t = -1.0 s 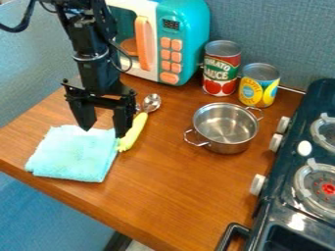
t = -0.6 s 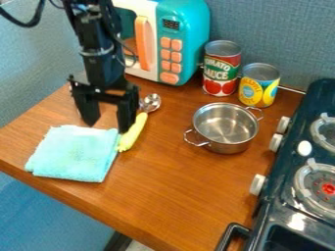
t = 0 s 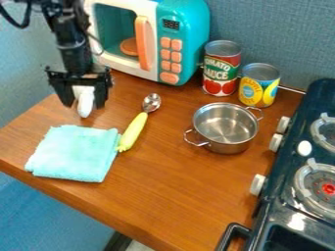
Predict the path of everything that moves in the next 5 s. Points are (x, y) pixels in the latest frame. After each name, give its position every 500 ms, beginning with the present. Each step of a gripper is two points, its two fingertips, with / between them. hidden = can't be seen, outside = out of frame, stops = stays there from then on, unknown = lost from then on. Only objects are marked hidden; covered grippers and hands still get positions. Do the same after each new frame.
white and brown toy mushroom: (86, 97) (87, 96) (93, 90) (98, 84) (122, 111) (150, 147) (178, 183) (196, 188) (202, 191) stops
black robot gripper: (69, 106)/(99, 108) (67, 106)/(95, 108) (78, 100)/(102, 102) (89, 94)/(108, 96) (113, 122)/(130, 126) (140, 157)/(156, 165) (166, 193)/(183, 204) (178, 201)/(201, 214) (169, 194)/(201, 207) (146, 165)/(182, 175) (137, 123)/(170, 132)

